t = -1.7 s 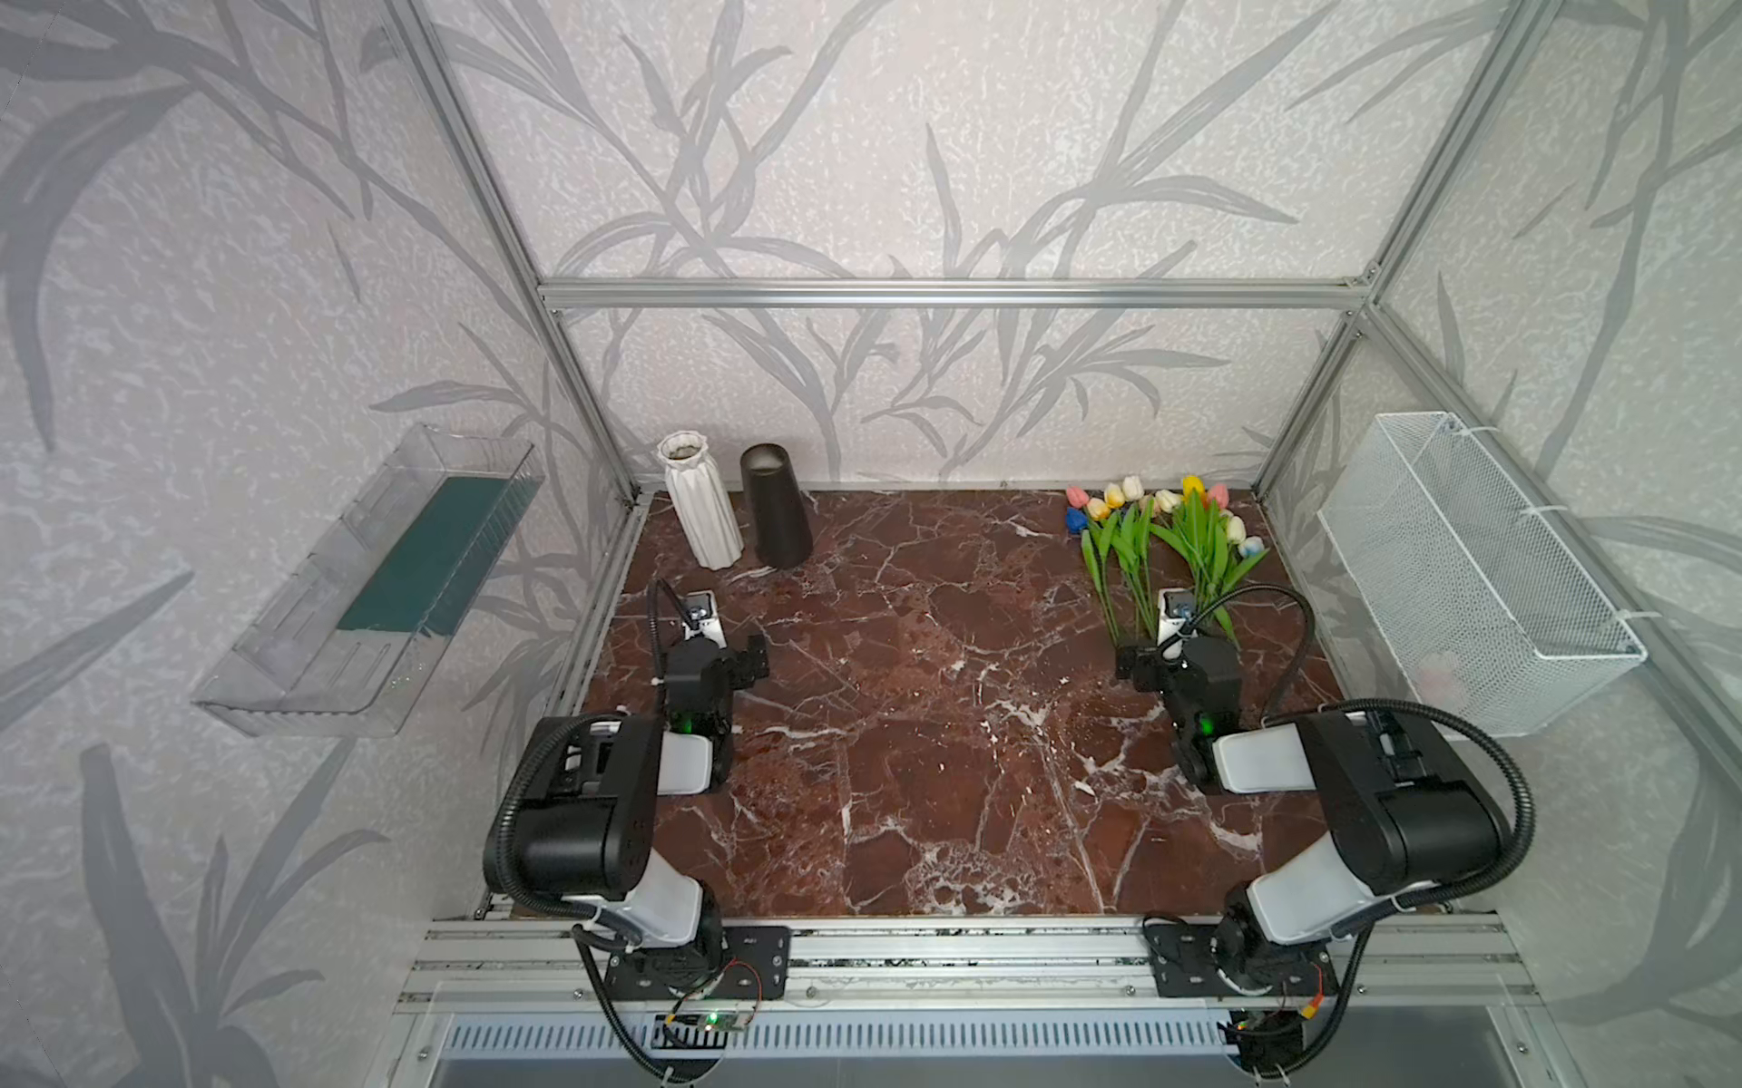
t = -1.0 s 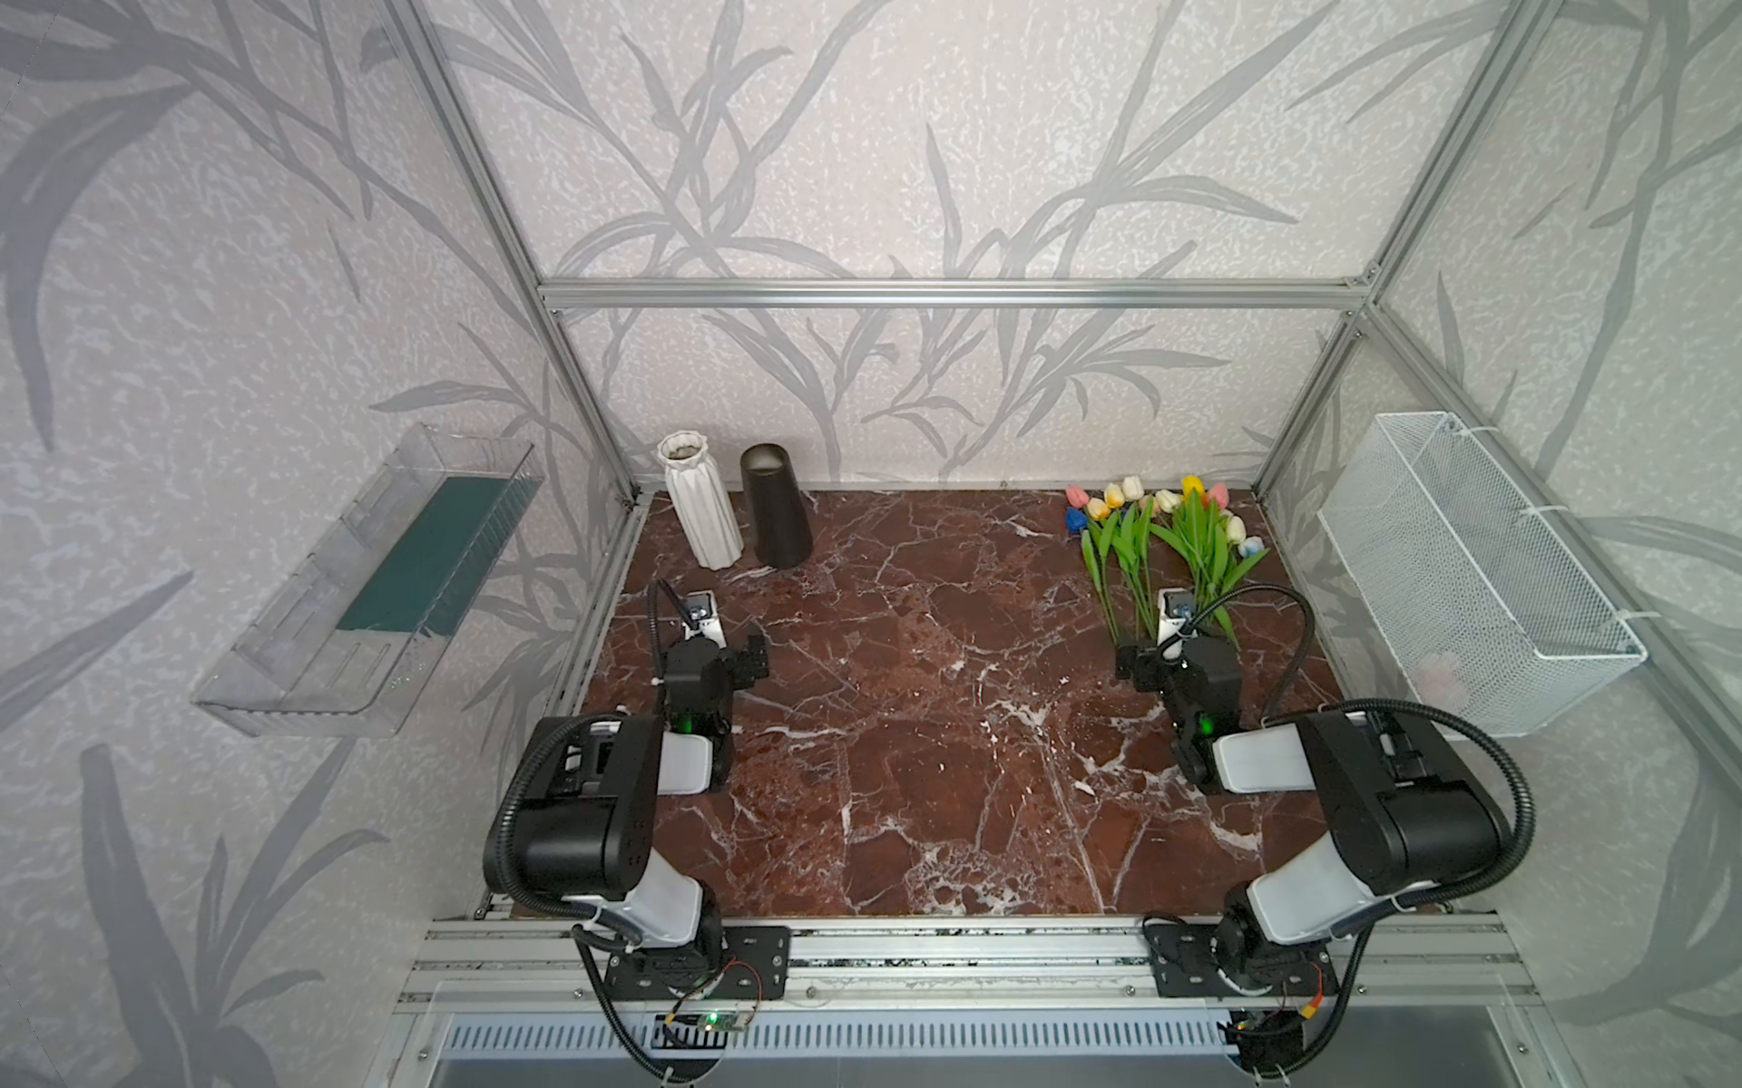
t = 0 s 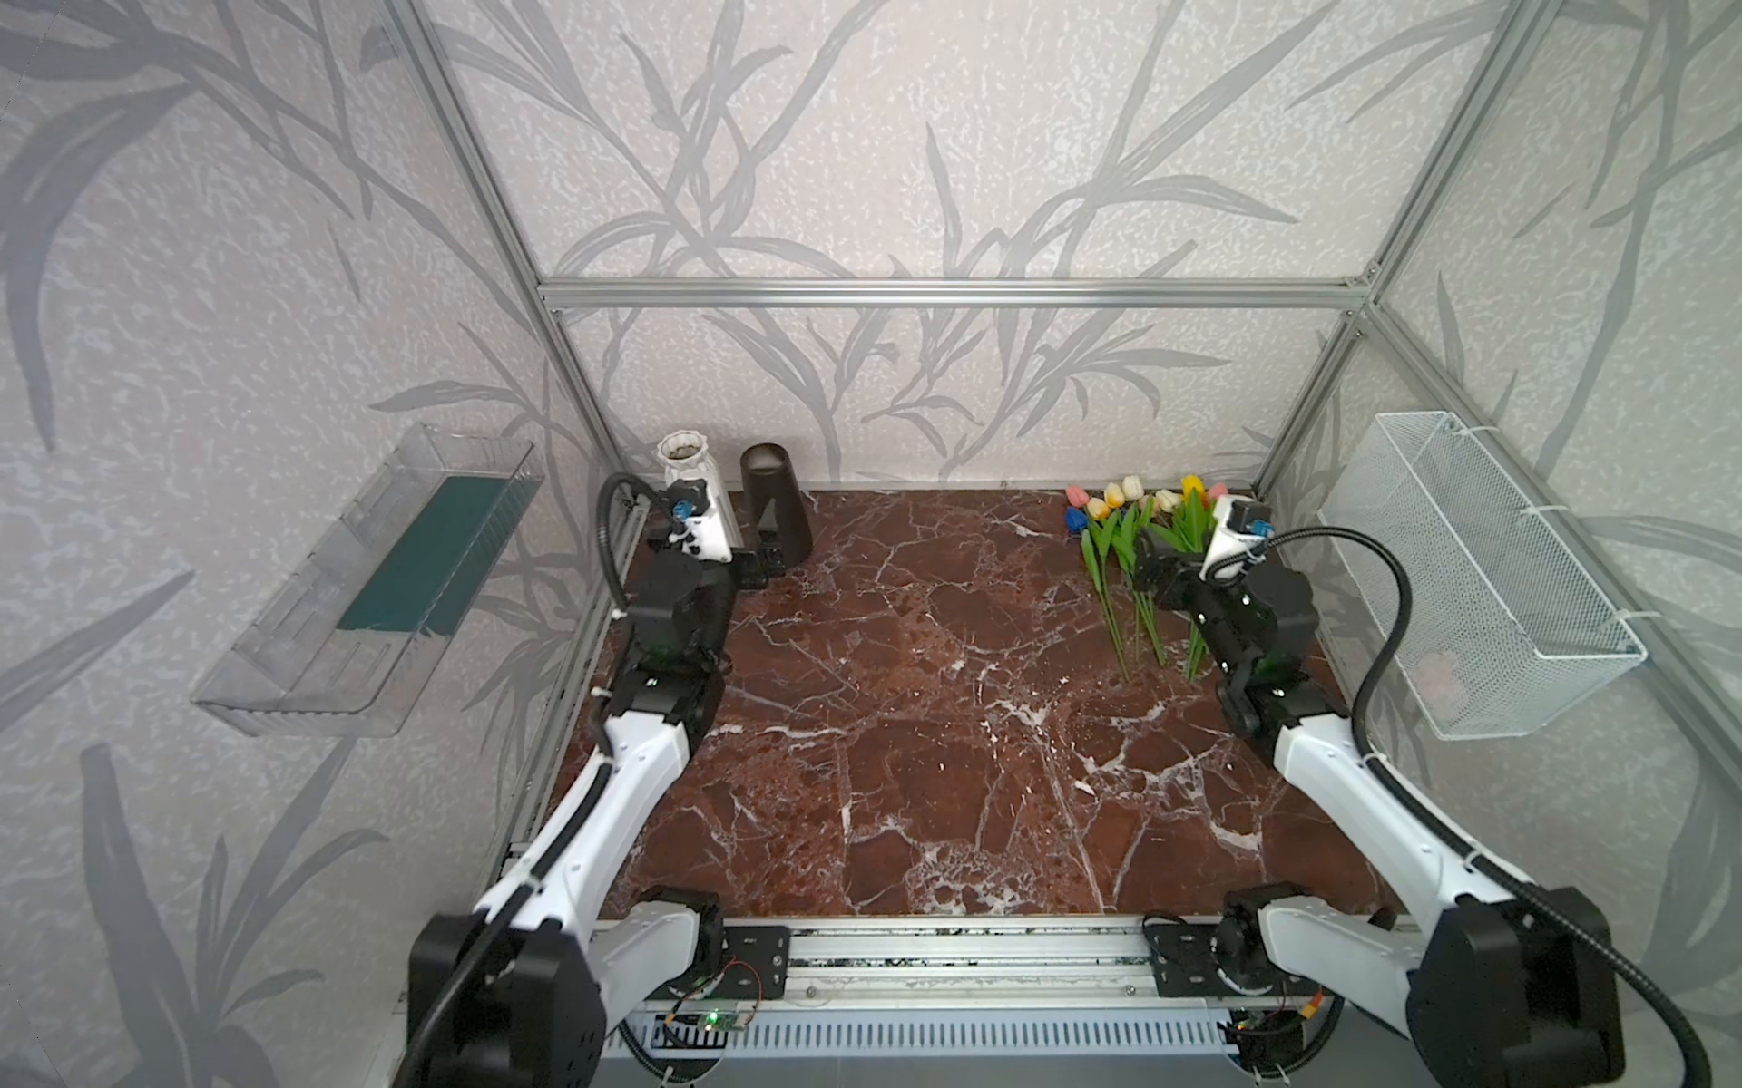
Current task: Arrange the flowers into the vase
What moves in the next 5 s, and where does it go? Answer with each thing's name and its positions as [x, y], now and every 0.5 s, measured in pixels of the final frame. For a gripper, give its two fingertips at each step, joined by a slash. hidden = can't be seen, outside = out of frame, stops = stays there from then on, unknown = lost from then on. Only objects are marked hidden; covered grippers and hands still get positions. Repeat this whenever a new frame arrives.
dark brown vase: [776, 506] [776, 506] [777, 506] [778, 506] [811, 525] [905, 574] [957, 600] stops
robot's left gripper: [699, 506]/[775, 507] [743, 506]/[808, 507] [738, 476]/[799, 474] [746, 462]/[795, 460] [758, 481]/[807, 480] [904, 530]/[948, 549] [958, 552]/[999, 582] [959, 540]/[1010, 583] [959, 493]/[1020, 548] [914, 625]/[968, 672] [916, 639]/[966, 678]
robot's right gripper: [1139, 532]/[1200, 535] [1061, 565]/[1118, 557] [1063, 566]/[1121, 556] [1065, 565]/[1123, 551] [1067, 572]/[1124, 556] [1084, 602]/[1144, 578] [1093, 614]/[1154, 594] [1086, 600]/[1147, 582] [1098, 567]/[1142, 563] [1106, 602]/[1126, 602] [1103, 612]/[1115, 612]

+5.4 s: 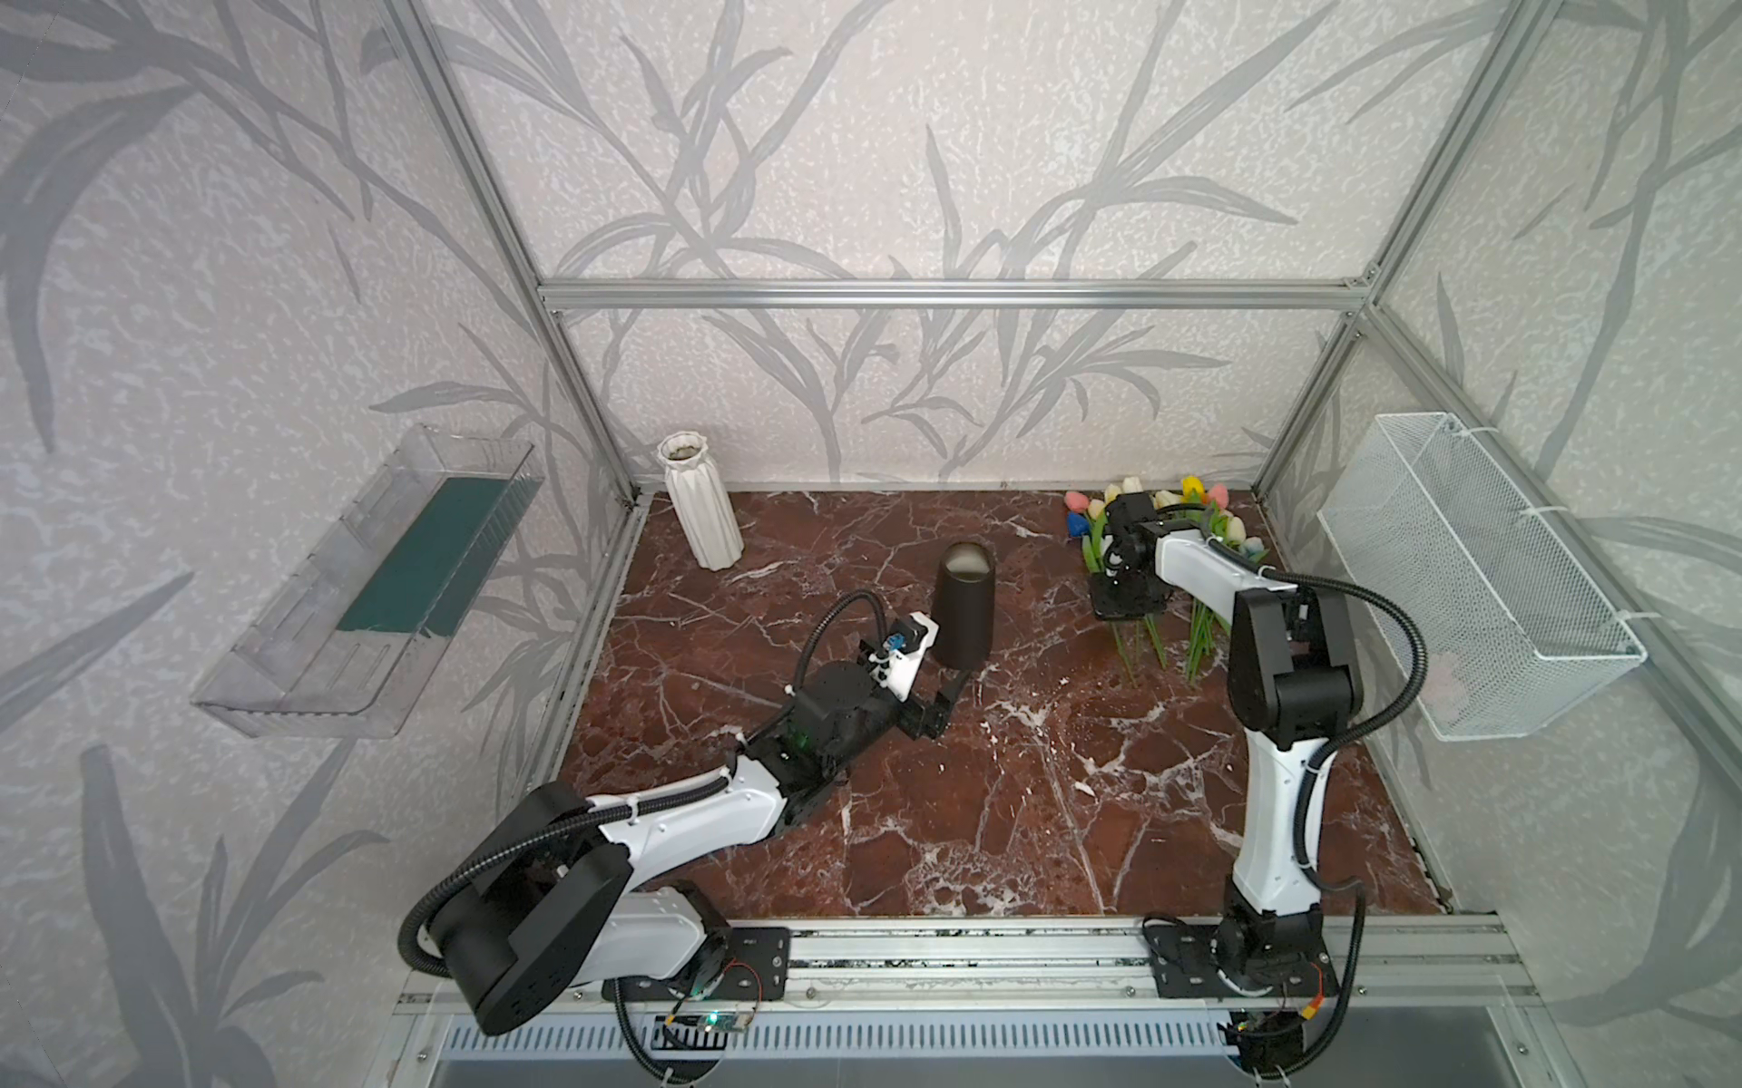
pink tulip: [1102, 560] [1117, 522] [1106, 423] [1006, 387] [972, 443] [954, 495] [947, 544] stops
robot's left gripper: [918, 634]/[969, 673] [916, 630]/[967, 669] [876, 603]/[937, 636] [870, 597]/[930, 628] [869, 589]/[929, 618] [875, 583]/[934, 614] [873, 580]/[933, 611] [897, 622]/[949, 664] [917, 646]/[964, 688] [922, 645]/[968, 688] [929, 638]/[976, 683]
robot's right gripper: [1111, 614]/[1114, 614] [1127, 594]/[1128, 594] [1101, 516]/[1102, 516] [994, 498]/[995, 497] [968, 529]/[969, 528] [971, 566]/[981, 555] [990, 576]/[1012, 554] [1080, 528]/[1110, 523] [1101, 608]/[1124, 607] [1101, 615]/[1117, 615] [1107, 622]/[1109, 621]

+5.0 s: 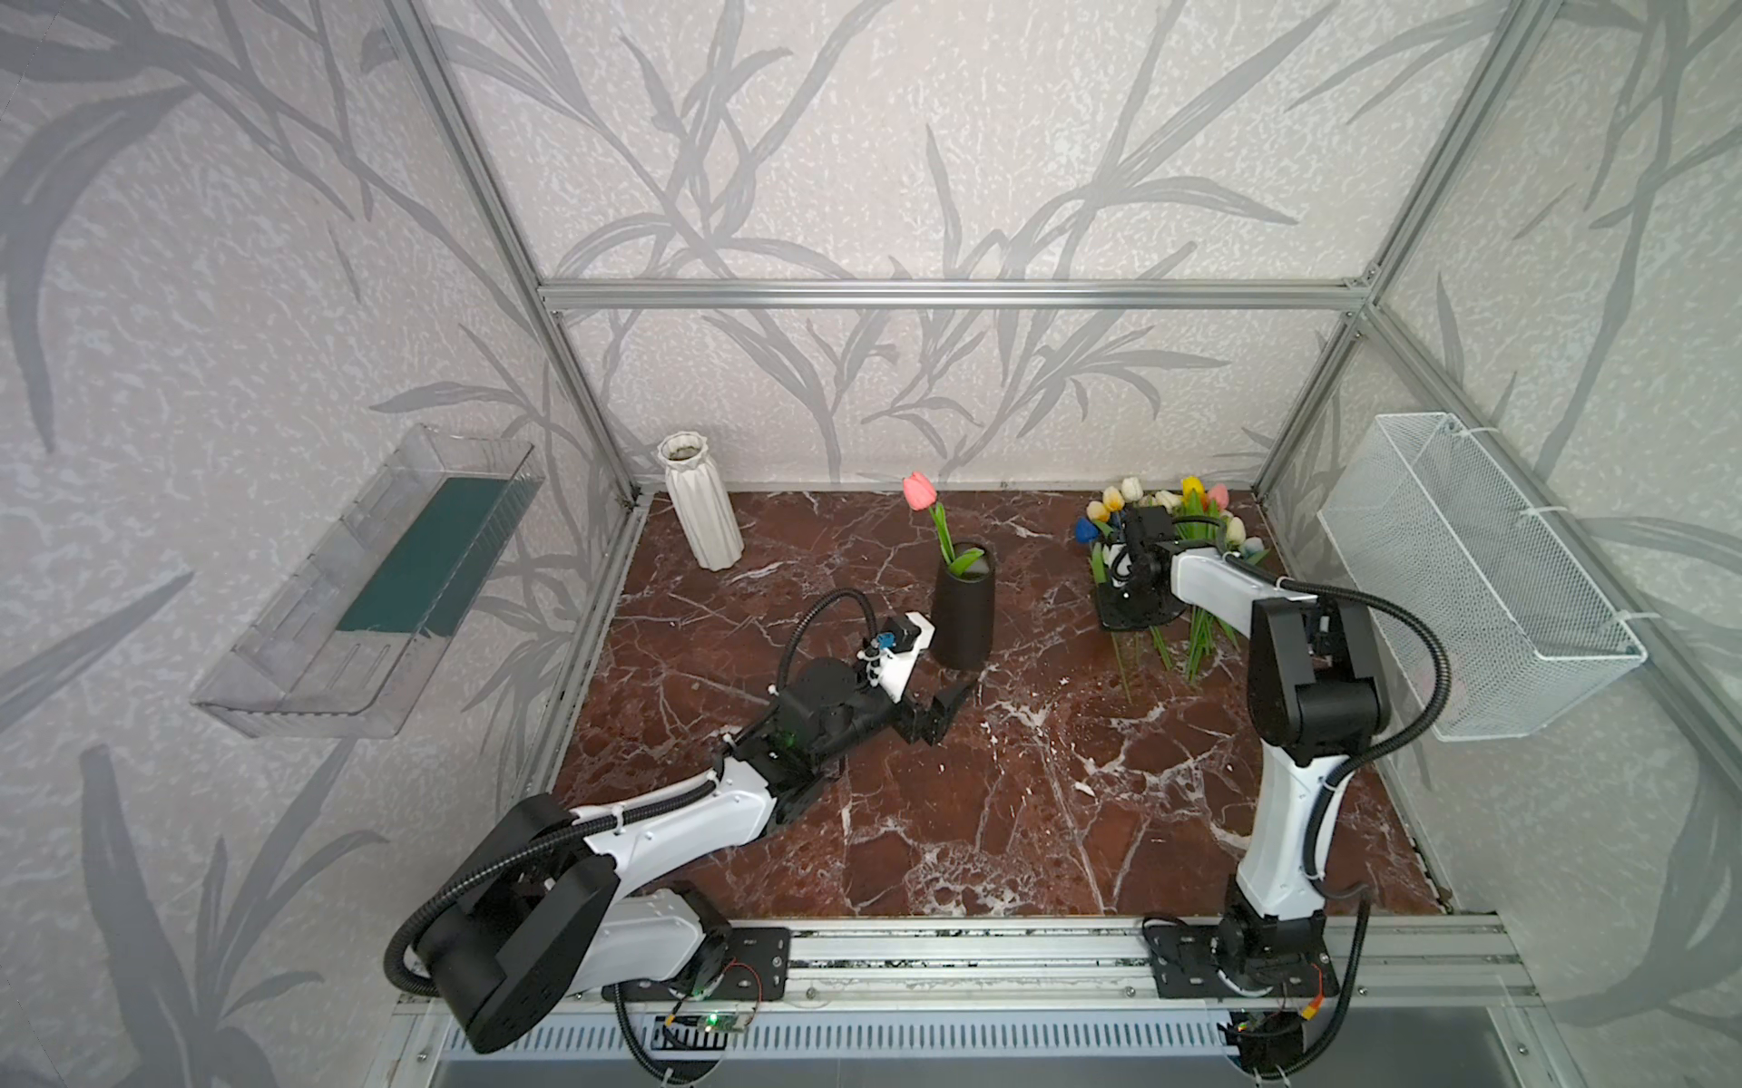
dark blue tulip: [1105, 590] [1094, 525] [1078, 454] [1029, 423] [1002, 462] [970, 513] [968, 544] stops
robot's left gripper: [929, 638]/[976, 683] [915, 616]/[970, 664] [884, 593]/[945, 632] [874, 589]/[937, 625] [875, 592]/[938, 627] [874, 598]/[936, 632] [871, 598]/[933, 632] [883, 602]/[942, 645] [907, 623]/[959, 671] stops
robot's right gripper: [1107, 622]/[1109, 621] [1090, 571]/[1092, 570] [1055, 497]/[1056, 496] [1006, 465]/[1007, 464] [988, 502]/[989, 501] [966, 548]/[975, 539] [985, 541]/[1006, 521] [1130, 495]/[1157, 496] [1131, 576]/[1147, 577] stops

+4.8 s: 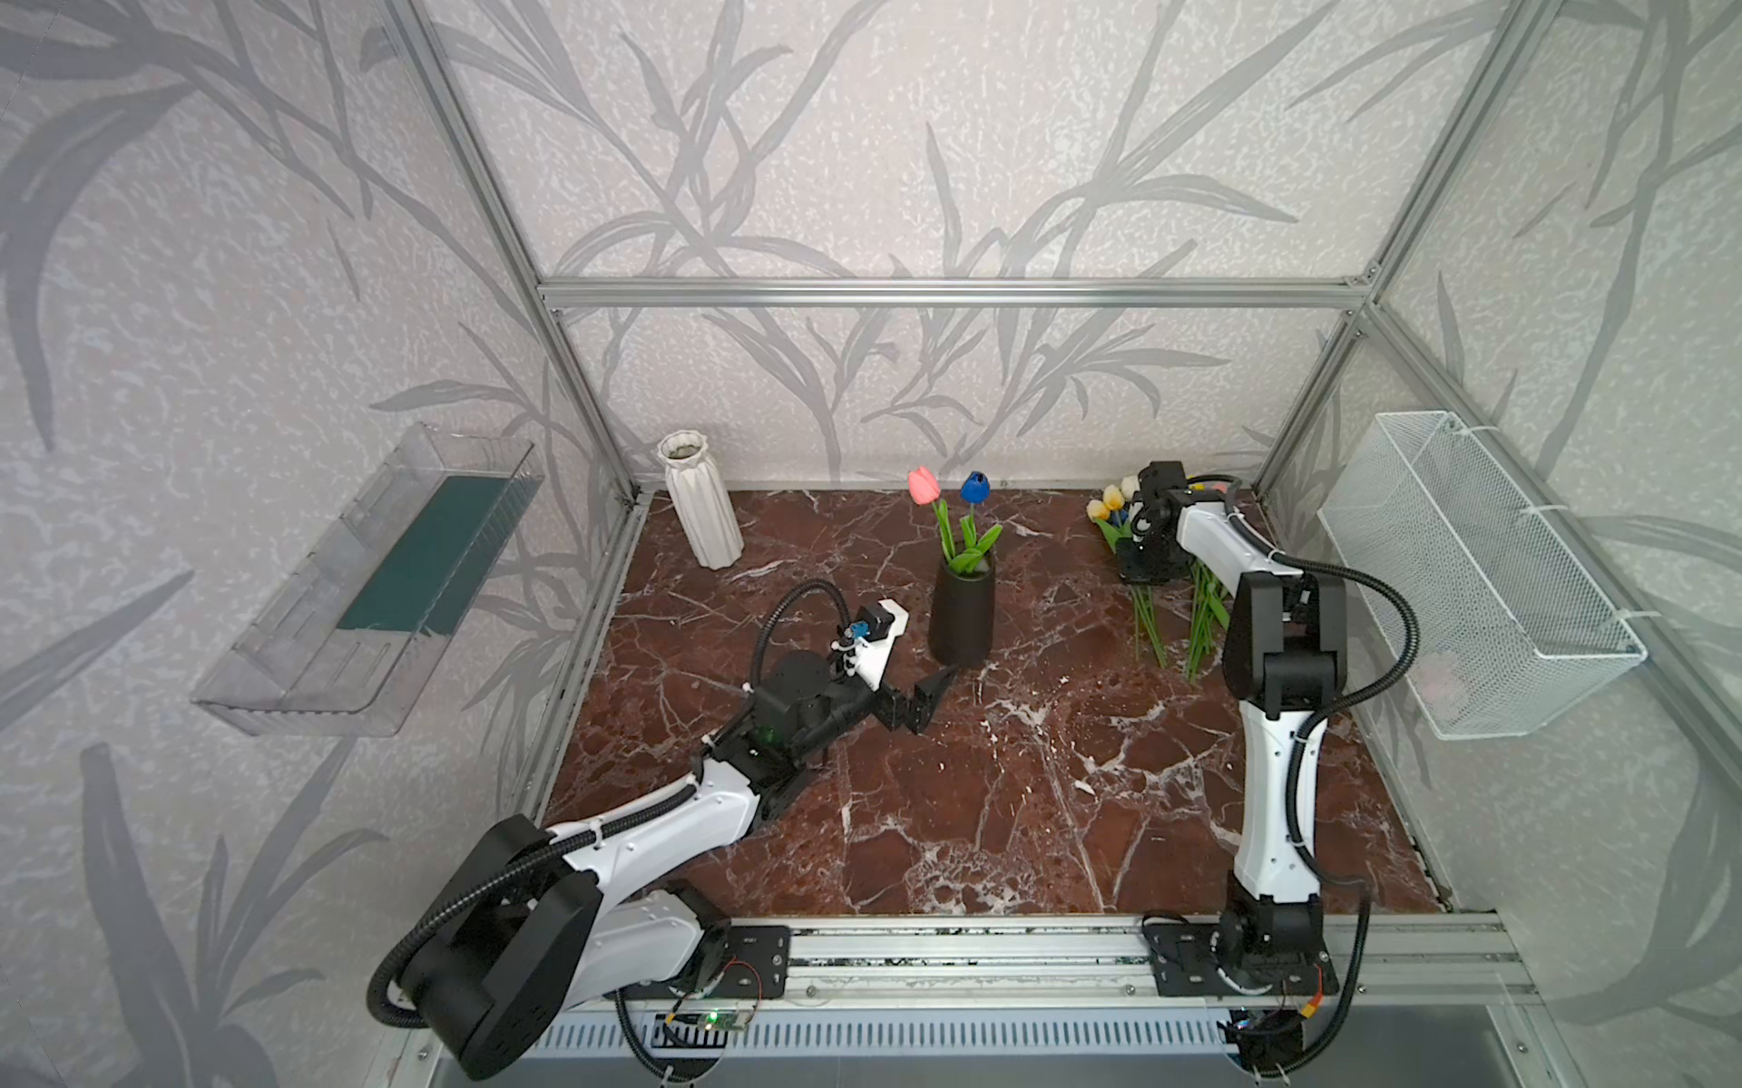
pale yellow tulip: [1135, 563] [1142, 559] [1148, 516] [1090, 443] [1041, 422] [1031, 426] [1012, 447] [993, 468] [982, 531] stops
robot's right gripper: [1134, 580]/[1139, 580] [1140, 577]/[1142, 577] [1151, 552]/[1153, 552] [1087, 479]/[1087, 478] [1021, 466]/[1022, 465] [1012, 465]/[1013, 464] [992, 496]/[993, 495] [985, 506]/[990, 503] [1002, 506]/[1023, 494] [1077, 485]/[1112, 477] [1142, 571]/[1164, 573]

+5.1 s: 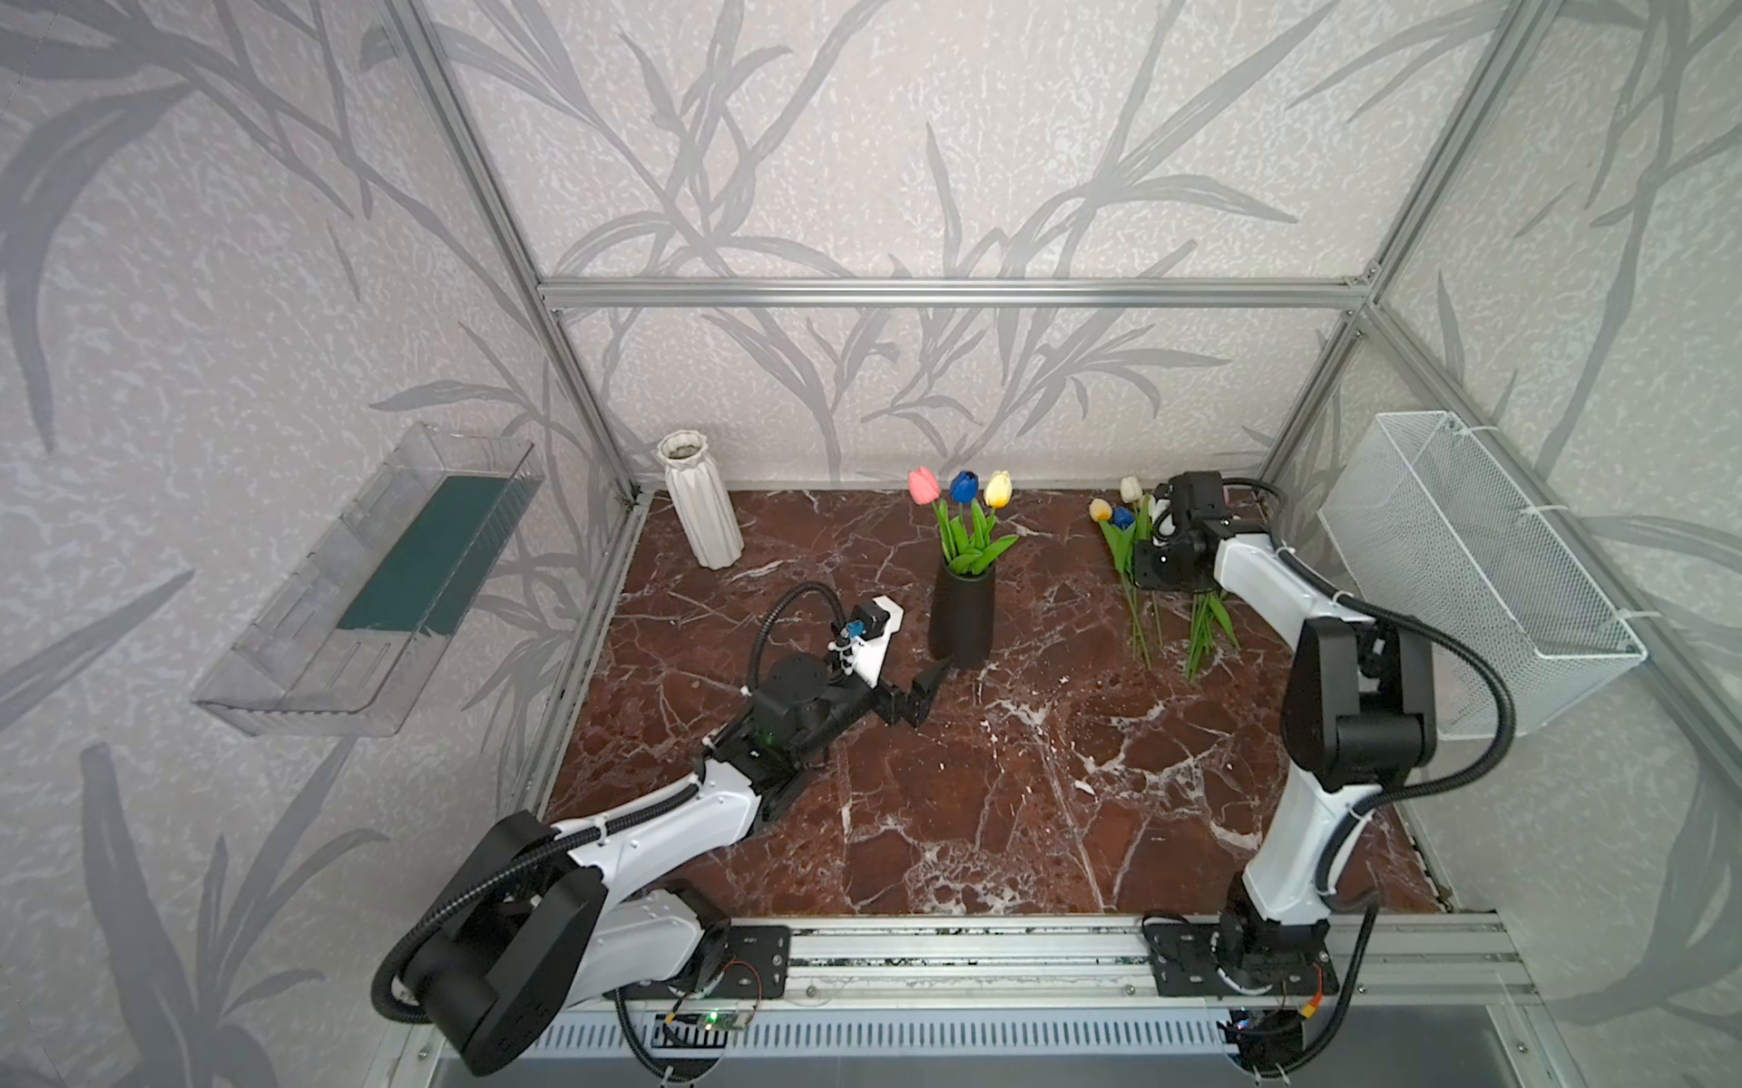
pale yellow tulip: [1124, 568] [1124, 568] [1124, 568] [1118, 570] [1108, 545] [1100, 502] [1062, 478] [1033, 462] [1013, 454] [997, 491] [976, 552]
robot's right gripper: [1135, 574]/[1156, 575] [1119, 580]/[1133, 579] [1113, 587]/[1122, 586] [1112, 586]/[1114, 586] [1113, 556]/[1115, 556] [1107, 528]/[1109, 528] [1034, 525]/[1036, 524] [1003, 478]/[1004, 477] [993, 486]/[994, 485] [989, 517]/[996, 510] [980, 530]/[998, 514]

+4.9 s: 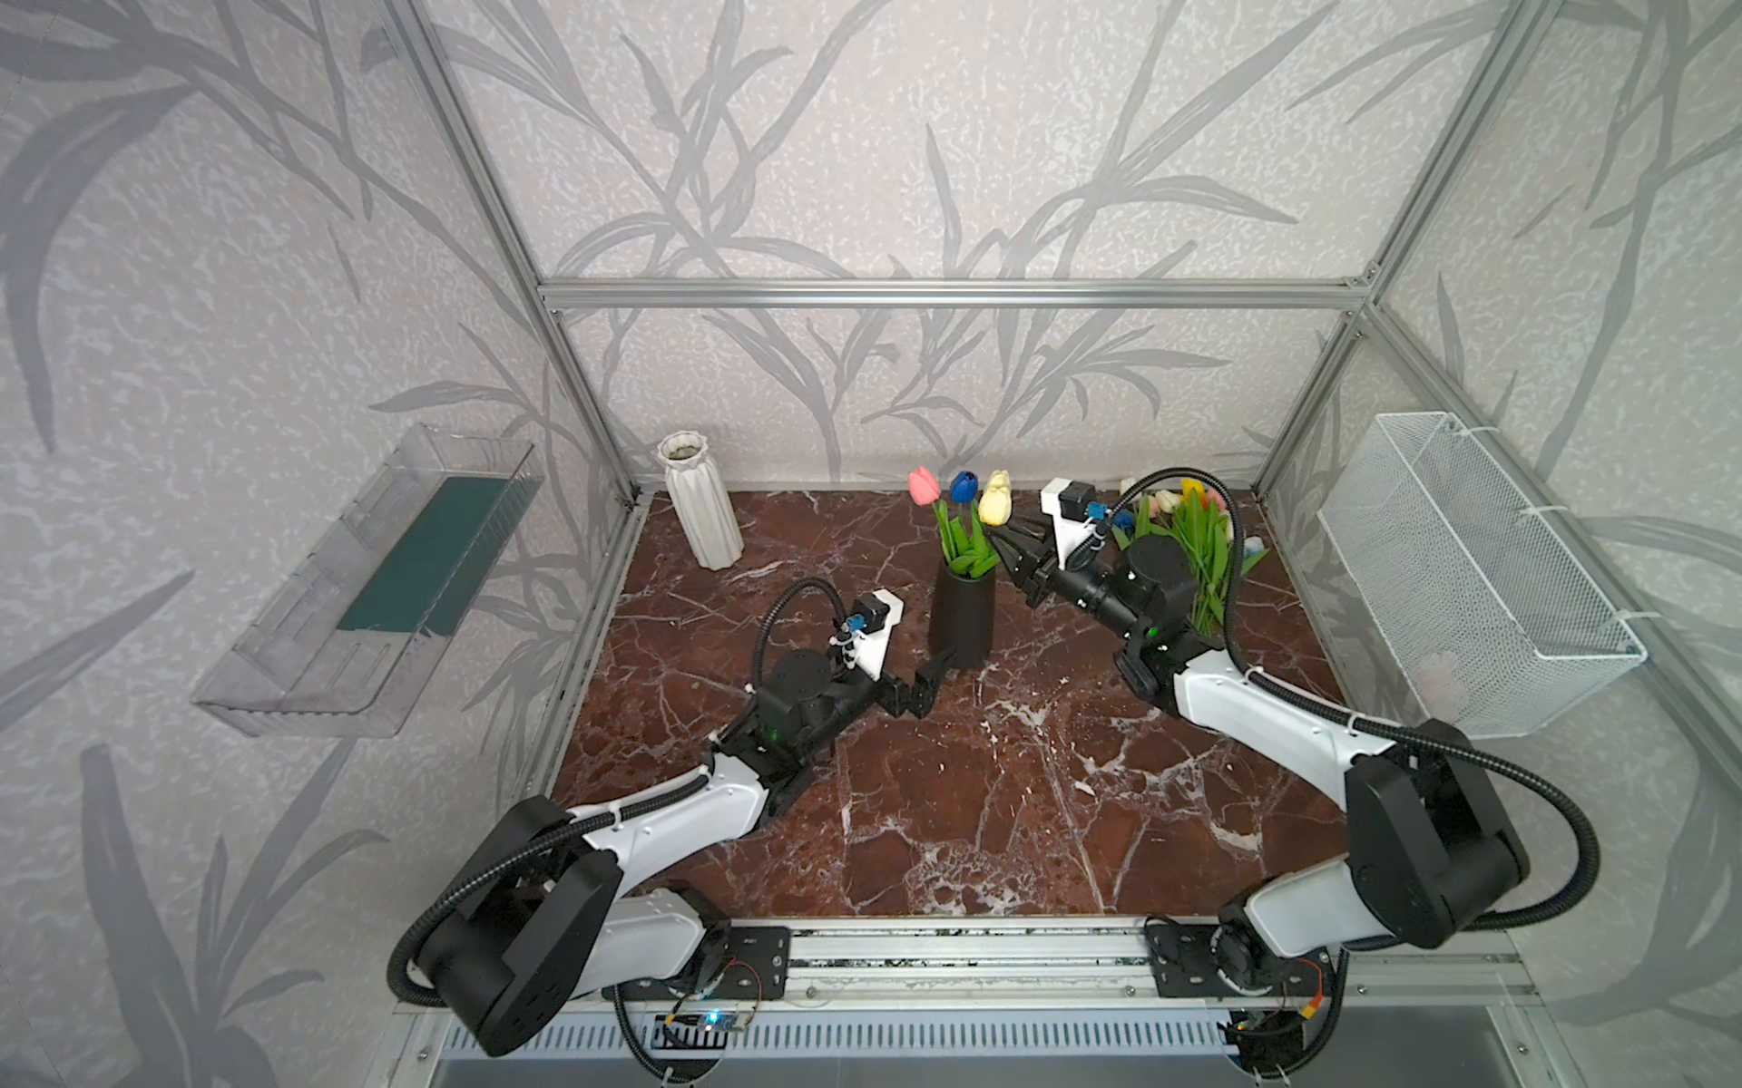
robot's right gripper: [985, 527]/[1000, 514] [1006, 523]/[1040, 497] [1094, 545]/[1135, 539] [1135, 610]/[1159, 613] [1124, 596]/[1140, 598] [1120, 592]/[1139, 595] [1144, 582]/[1167, 586] [1218, 593]/[1241, 600] [1201, 600]/[1218, 605] [1203, 606]/[1207, 607] [1218, 589]/[1220, 590]

